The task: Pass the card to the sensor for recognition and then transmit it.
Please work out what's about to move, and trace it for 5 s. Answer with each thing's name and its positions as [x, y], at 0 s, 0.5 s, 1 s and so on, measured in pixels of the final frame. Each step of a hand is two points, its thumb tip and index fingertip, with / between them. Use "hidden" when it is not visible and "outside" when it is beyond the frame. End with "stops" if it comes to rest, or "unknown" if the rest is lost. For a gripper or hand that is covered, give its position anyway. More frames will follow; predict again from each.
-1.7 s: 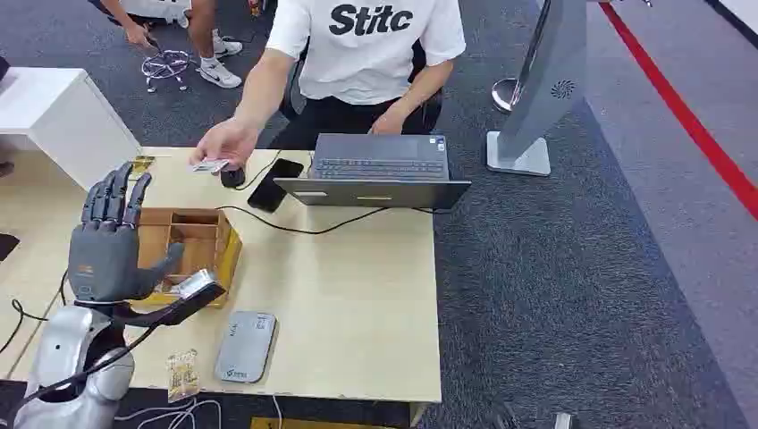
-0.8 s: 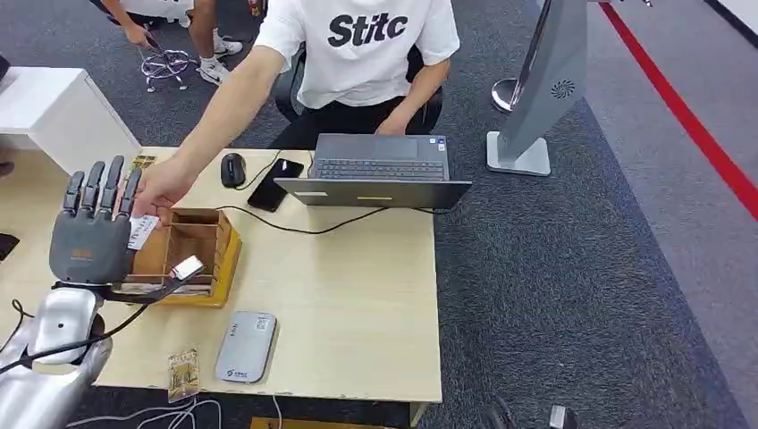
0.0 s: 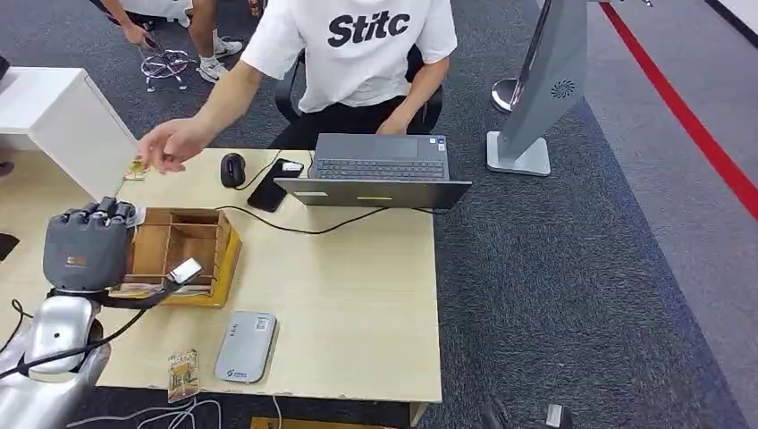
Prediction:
white card: [128, 220] [163, 254] [197, 288] [232, 322] [215, 291] [197, 260] [176, 233] [141, 225] [135, 209] [175, 182] [168, 180]
left robot hand: [128, 225]/[128, 212] [164, 258]/[166, 246] [201, 292]/[204, 280] [237, 325]/[242, 314] [217, 295]/[220, 284] [198, 265]/[199, 254] [175, 239]/[175, 228] [140, 230]/[139, 218] [121, 230]/[113, 205] [129, 245]/[103, 186] [173, 260]/[150, 191]
human hand on the left: [156, 164]/[142, 165] [221, 148]/[212, 152] [285, 132]/[282, 139] [349, 116]/[352, 127] [345, 109]/[348, 119] [341, 101]/[345, 112] [315, 107]/[319, 117] [203, 171]/[201, 177] [148, 196]/[143, 201] [182, 165]/[175, 170] [269, 123]/[268, 133]
human hand on the right: [379, 129]/[379, 139] [369, 125]/[370, 136] [358, 120]/[361, 134] [348, 116]/[352, 132] [352, 120]/[357, 134] [355, 125]/[363, 136] [360, 128]/[369, 138] [373, 130]/[377, 139] [378, 130]/[380, 140] [373, 130]/[374, 140] [368, 121]/[370, 135]

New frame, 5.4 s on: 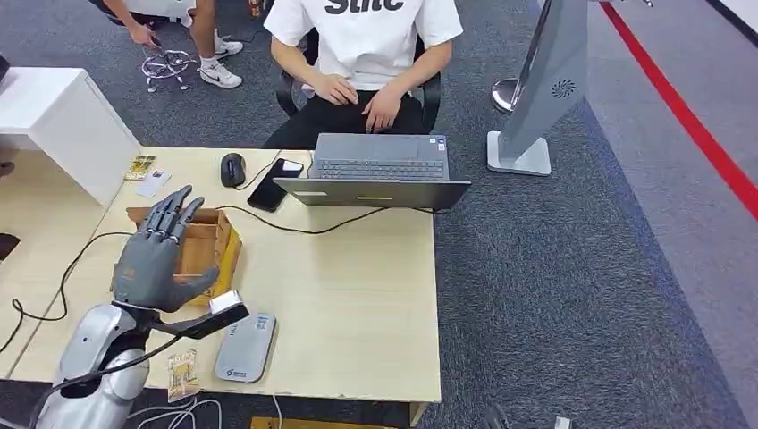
left robot hand: [216, 271]/[200, 199] [210, 286]/[205, 216] [203, 299]/[209, 231] [196, 309]/[208, 242] [197, 308]/[211, 243] [198, 314]/[213, 249] [192, 317]/[205, 254] [184, 320]/[194, 259] [163, 274]/[169, 229] [139, 217]/[140, 191] [117, 167]/[114, 156]
human hand on the left: [351, 88]/[355, 102] [353, 95]/[356, 107] [354, 101]/[356, 110] [354, 101]/[356, 110] [354, 101]/[356, 110] [354, 101]/[356, 110] [354, 101]/[356, 110] [354, 101]/[356, 110] [328, 103]/[327, 111] [295, 105]/[290, 112] [238, 115]/[230, 117]
human hand on the right: [364, 113]/[367, 130] [362, 109]/[364, 122] [361, 105]/[361, 116] [361, 105]/[361, 116] [361, 105]/[361, 116] [361, 105]/[361, 116] [361, 105]/[361, 116] [361, 105]/[361, 116] [362, 106]/[363, 117] [364, 107]/[365, 118] [367, 110]/[368, 121]

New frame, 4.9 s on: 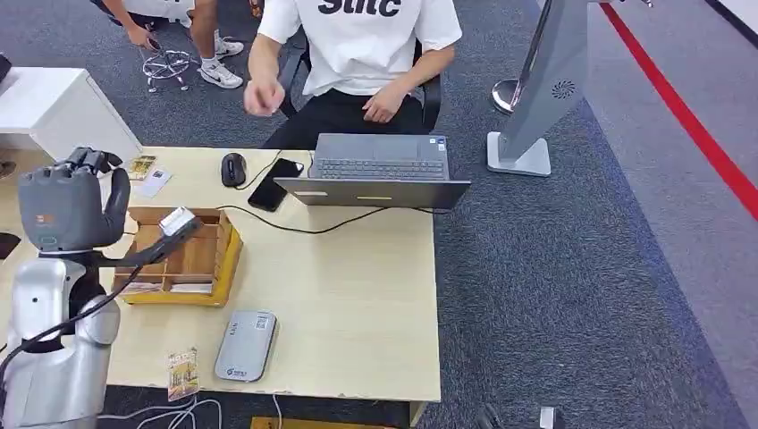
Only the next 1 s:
yellow printed card: [114, 169] [105, 143] [167, 165]
left robot hand: [120, 172]/[117, 161] [104, 148]/[101, 137] [112, 166]/[85, 117]
human hand on the left: [269, 107]/[261, 113] [115, 148]/[105, 135] [180, 160]/[166, 153]

